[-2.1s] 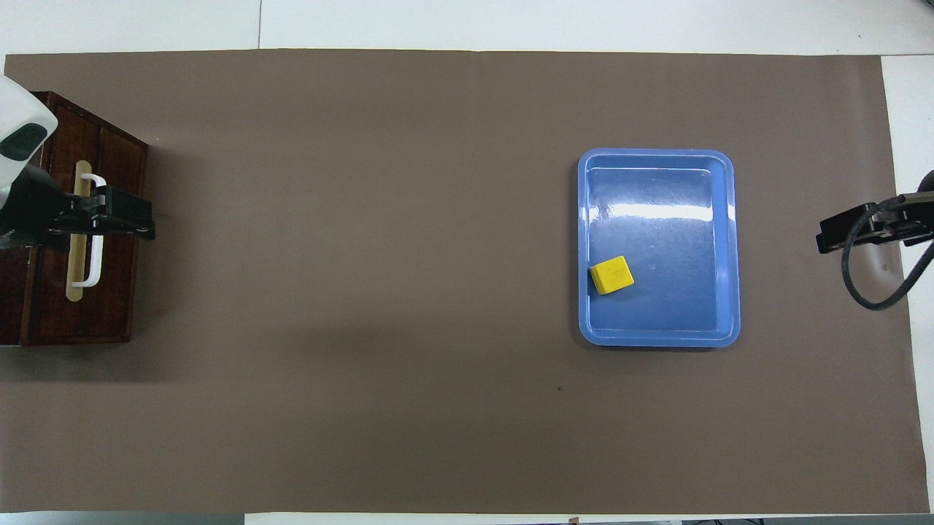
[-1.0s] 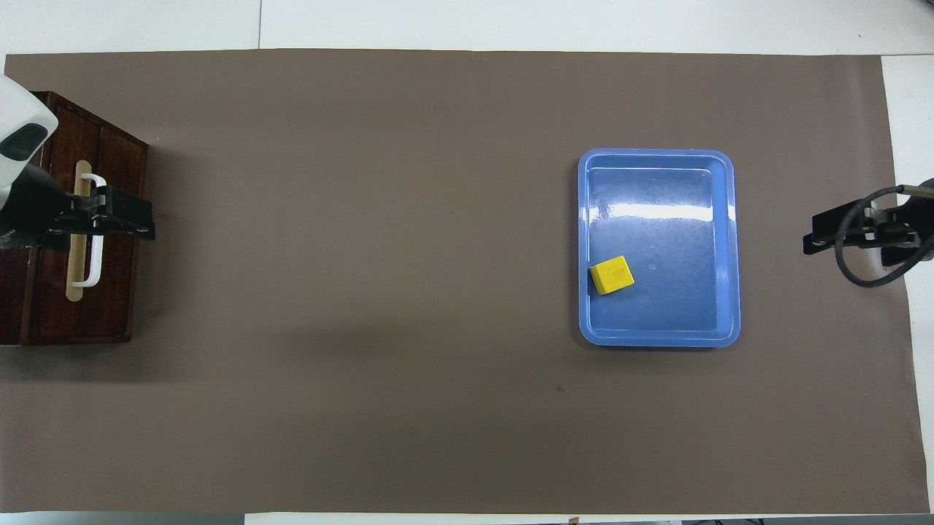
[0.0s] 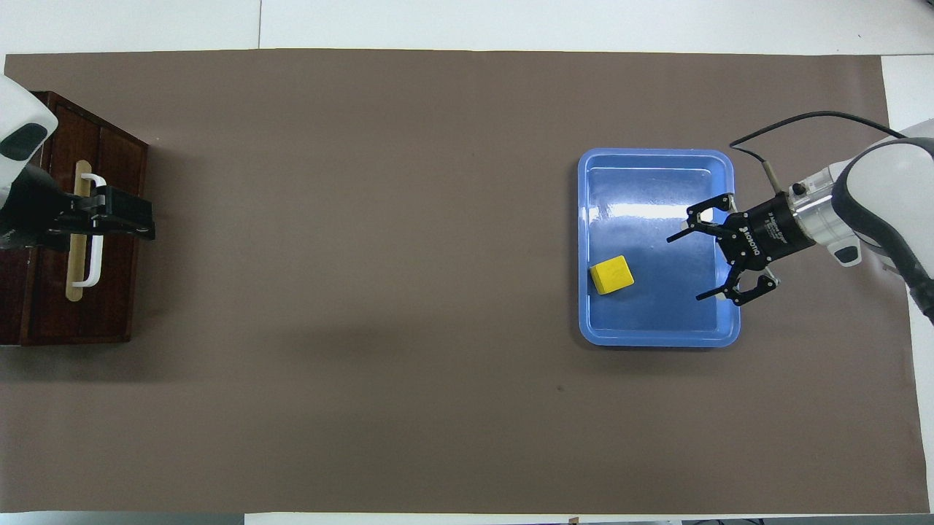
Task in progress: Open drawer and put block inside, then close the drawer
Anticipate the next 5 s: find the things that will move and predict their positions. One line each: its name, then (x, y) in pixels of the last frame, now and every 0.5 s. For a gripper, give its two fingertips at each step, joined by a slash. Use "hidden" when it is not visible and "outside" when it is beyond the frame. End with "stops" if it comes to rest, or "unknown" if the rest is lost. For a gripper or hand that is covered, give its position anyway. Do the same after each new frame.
yellow block: (611, 274) (611, 274) (611, 274) (611, 274) (613, 271) (617, 266) (630, 240) (647, 202) (641, 195) (589, 197) (526, 200)
wooden drawer with white handle: (88, 229) (88, 229) (88, 229) (88, 229) (88, 229) (88, 229) (106, 229) (131, 229) stops
robot's left gripper: (148, 231)/(68, 242) (135, 230)/(55, 230) (133, 228)/(53, 228) (138, 227)/(59, 225) (172, 216)/(101, 199) (156, 222)/(91, 210) (183, 225)/(121, 215) (290, 234)/(231, 223) (289, 199)/(220, 212) (403, 196)/(366, 256) (458, 168)/(460, 236)
robot's right gripper: (692, 294)/(666, 243) (664, 288)/(640, 239) (644, 291)/(620, 244) (633, 293)/(610, 247) (627, 292)/(609, 257) (625, 283)/(612, 256) (648, 245)/(636, 213) (658, 217)/(649, 179) (658, 213)/(649, 174) (598, 215)/(591, 176) (528, 220)/(522, 181)

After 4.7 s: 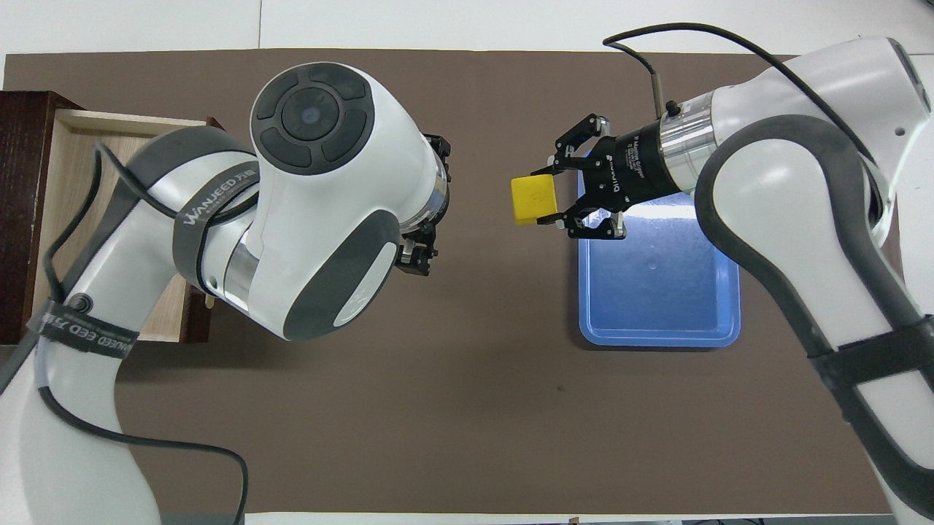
yellow block: (534, 198) (520, 201) (512, 203) (504, 199) (442, 182) (271, 172) (130, 201) (131, 227) hidden hidden hidden
wooden drawer with white handle: (131, 229) (131, 229) (131, 229) (131, 229) (131, 229) (131, 229) (131, 229) (131, 229) (131, 229) (127, 226) (111, 222)
robot's left gripper: (439, 182)/(424, 250) (464, 160)/(477, 228) (496, 178)/(509, 246) (496, 188)/(503, 228) (424, 160)/(430, 201) (174, 133)/(169, 174) (123, 186)/(119, 222) (117, 194)/(110, 252) (222, 173)/(219, 238) (218, 191)/(214, 248) (145, 176)/(133, 235)
robot's right gripper: (545, 218)/(539, 179) (523, 222)/(518, 182) (518, 223)/(513, 184) (517, 225)/(511, 186) (529, 228)/(525, 161) (591, 226)/(574, 160) (731, 231)/(675, 195) (870, 216)/(795, 214) (933, 240)/(847, 248) outside/(853, 255) outside/(853, 254)

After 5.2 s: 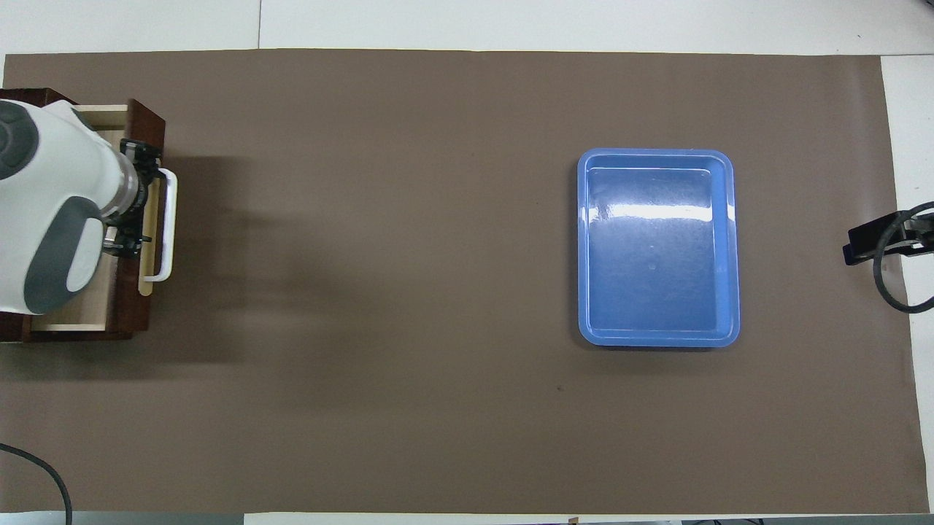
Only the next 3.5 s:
robot's left gripper: (89, 180)/(75, 239) (101, 171)/(83, 229) (118, 167)/(72, 222) (154, 217)/(81, 248) (147, 235)/(68, 256) (148, 242)/(67, 258) (144, 247)/(65, 259) (140, 248)/(60, 259)

